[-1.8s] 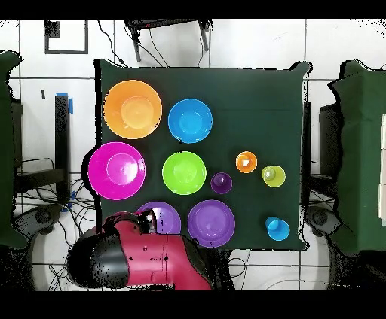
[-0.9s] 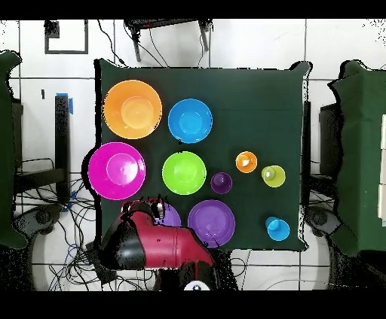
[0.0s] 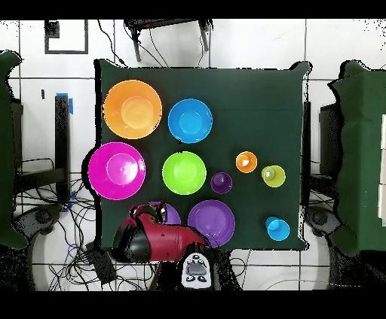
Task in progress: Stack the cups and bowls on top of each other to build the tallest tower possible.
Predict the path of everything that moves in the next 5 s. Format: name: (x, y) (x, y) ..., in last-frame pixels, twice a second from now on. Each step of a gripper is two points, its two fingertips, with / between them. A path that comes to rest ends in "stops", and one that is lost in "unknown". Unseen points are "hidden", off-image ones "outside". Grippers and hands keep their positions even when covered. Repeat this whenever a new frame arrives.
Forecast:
robot gripper: (145, 212)/(162, 211) (147, 214)/(163, 212) (151, 215)/(167, 214) (152, 216)/(168, 216) (153, 217)/(168, 218) (153, 215)/(169, 217) (156, 212)/(171, 214) (156, 211)/(171, 213) (155, 209)/(171, 211) (157, 207)/(173, 208) (161, 205)/(177, 206)

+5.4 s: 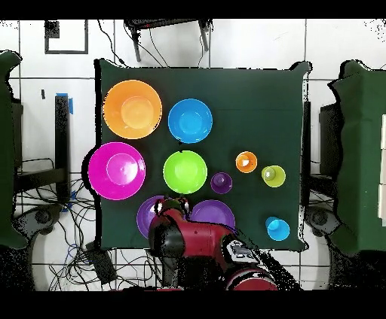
robot gripper: (165, 204)/(182, 205) (166, 205)/(183, 206) (165, 209)/(181, 210) (163, 211)/(180, 212) (163, 212)/(180, 213) (165, 211)/(181, 212) (167, 209)/(183, 211) (168, 209)/(184, 210) (169, 211)/(185, 212) (173, 216)/(189, 217) (174, 219)/(189, 219)

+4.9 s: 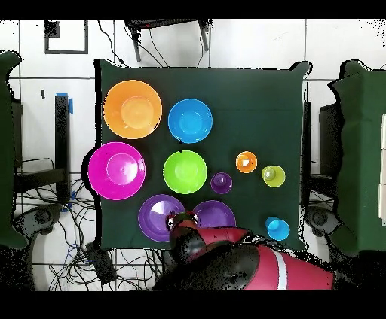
purple bowl: (162, 218) (159, 220) (155, 221) (155, 221) (155, 221) (154, 221) (154, 221) (155, 220) (159, 213) (161, 206) (162, 201)
robot gripper: (174, 218)/(190, 219) (171, 220)/(186, 221) (167, 223)/(183, 223) (167, 223)/(183, 224) (168, 223)/(183, 224) (173, 223)/(177, 223) (173, 223)/(177, 223) (173, 222)/(178, 221) (175, 217)/(179, 215) (177, 210)/(181, 209) (179, 206)/(183, 205)

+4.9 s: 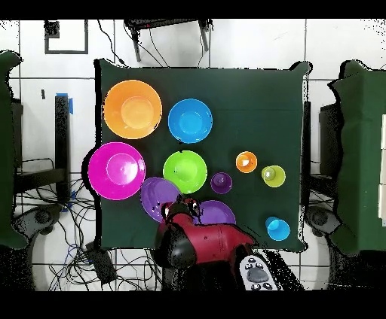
purple bowl: (162, 200) (161, 202) (160, 200) (156, 203) (154, 214) (150, 225) (150, 221) (145, 211) (143, 201) (141, 193) (137, 185)
robot gripper: (179, 206)/(183, 205) (179, 207)/(183, 206) (179, 205)/(183, 203) (176, 208)/(180, 207) (174, 218)/(178, 217) (170, 228)/(174, 227) (169, 224)/(173, 223) (165, 214)/(169, 213) (162, 204)/(167, 203) (161, 196)/(165, 195) (156, 187)/(160, 186)

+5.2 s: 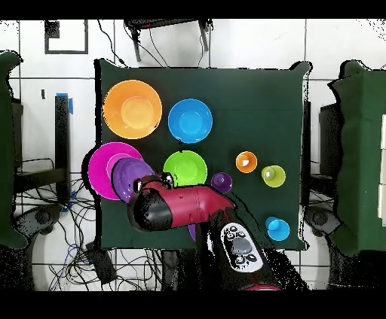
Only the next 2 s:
purple bowl: (135, 181) (133, 175) (134, 172) (138, 168) (166, 159)
robot gripper: (154, 184)/(158, 182) (152, 178)/(156, 177) (153, 174)/(157, 173) (158, 170)/(163, 170) (186, 164)/(191, 165)

